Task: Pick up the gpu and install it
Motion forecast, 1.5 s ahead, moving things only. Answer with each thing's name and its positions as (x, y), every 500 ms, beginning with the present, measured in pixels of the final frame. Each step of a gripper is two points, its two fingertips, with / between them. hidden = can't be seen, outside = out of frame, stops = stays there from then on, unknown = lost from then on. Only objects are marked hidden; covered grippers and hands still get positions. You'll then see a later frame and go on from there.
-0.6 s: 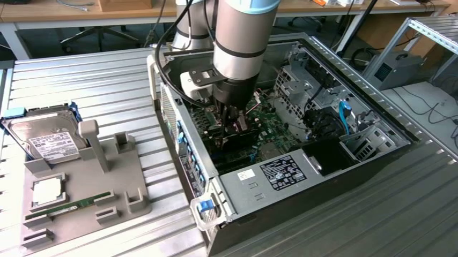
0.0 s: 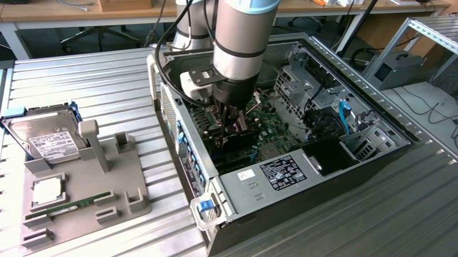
gripper: (224, 132)/(224, 132) (224, 132)/(224, 132) (224, 131)/(225, 132) (234, 117)/(234, 117)

